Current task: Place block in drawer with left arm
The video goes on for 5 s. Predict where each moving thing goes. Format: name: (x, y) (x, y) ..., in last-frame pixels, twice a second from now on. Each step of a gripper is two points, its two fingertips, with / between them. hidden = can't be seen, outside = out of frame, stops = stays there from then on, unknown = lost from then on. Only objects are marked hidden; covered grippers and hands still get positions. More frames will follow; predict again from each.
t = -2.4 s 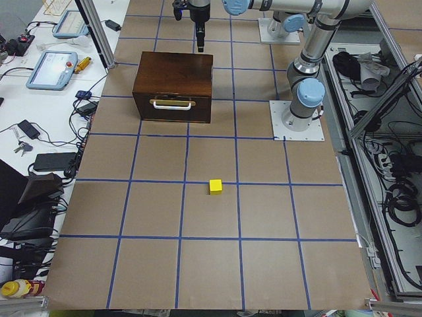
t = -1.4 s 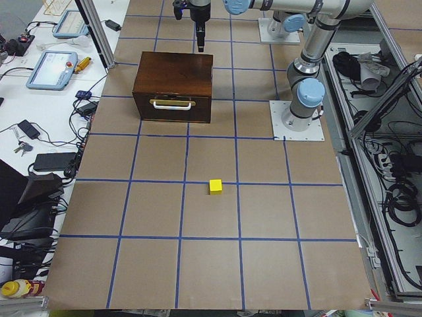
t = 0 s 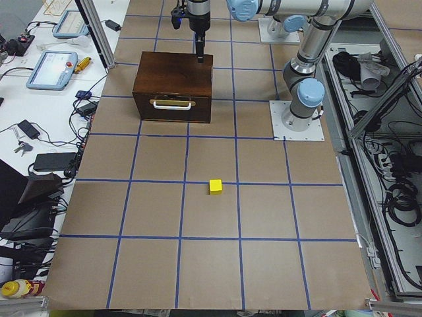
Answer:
robot's left gripper: (201, 63)/(202, 49) (201, 72)/(204, 57) (202, 97)/(209, 80) (198, 122)/(205, 103) (178, 141)/(183, 121) (166, 149)/(167, 128) (167, 136)/(164, 117) (172, 126)/(170, 107) (174, 123)/(172, 105) (174, 124)/(172, 106) (174, 127)/(173, 109)

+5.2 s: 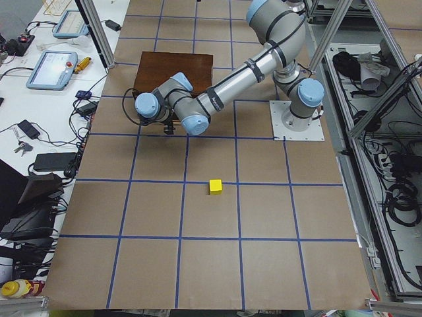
wooden drawer with white handle: (173, 92) (173, 97) (172, 103) (172, 107) (172, 112) stops
robot's left gripper: (174, 129)/(173, 110) (175, 136)/(173, 117) (176, 141)/(174, 122) (177, 146)/(176, 127) (179, 152)/(178, 133) (180, 154)/(179, 135) (178, 150)/(178, 130) (181, 132)/(181, 112) (186, 103)/(186, 83) (194, 67)/(191, 50) (195, 53)/(194, 39)

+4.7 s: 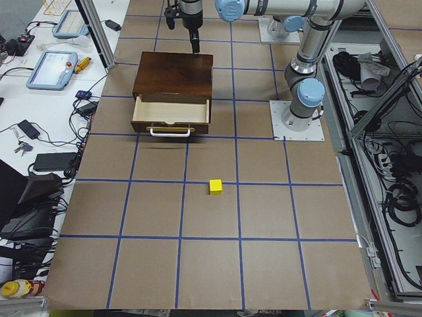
robot's left gripper: (196, 57)/(194, 42) (195, 51)/(193, 38) (195, 49)/(194, 36) (194, 50)/(194, 37) (194, 59)/(194, 45) (199, 77)/(204, 62) (210, 113)/(221, 96) (217, 145)/(233, 130) (216, 168)/(235, 157) (209, 176)/(229, 171) (208, 182)/(228, 179)

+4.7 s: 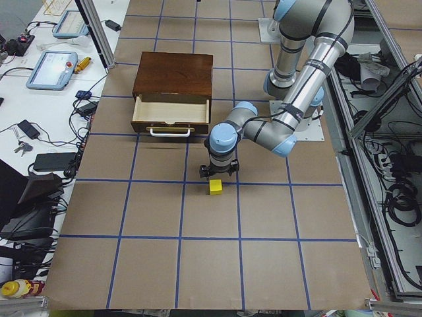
yellow block: (216, 187) (216, 187) (216, 187) (216, 187) (216, 187) (216, 187) (218, 188) (217, 188) (212, 181) (203, 167) (186, 139)
robot's left gripper: (208, 178)/(229, 175) (208, 183)/(228, 181) (208, 186)/(227, 184) (208, 187)/(228, 186) (208, 189)/(227, 187) (209, 189)/(225, 188) (212, 189)/(223, 189) (212, 189)/(223, 189) (209, 189)/(220, 188) (199, 171)/(211, 170) (180, 140)/(193, 139)

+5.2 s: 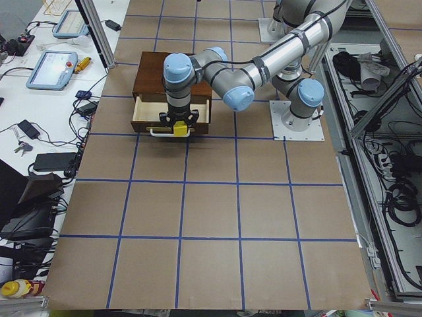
yellow block: (180, 129) (177, 122) (173, 115) (170, 109) stops
robot's left gripper: (174, 131)/(186, 129) (167, 113)/(179, 111) (166, 112)/(177, 109) (165, 113)/(176, 110) (163, 113)/(177, 110) (160, 105)/(179, 101) (171, 85)/(191, 81) (189, 71)/(209, 65) (194, 63)/(211, 54) (199, 48)/(210, 36) (204, 44)/(208, 31)

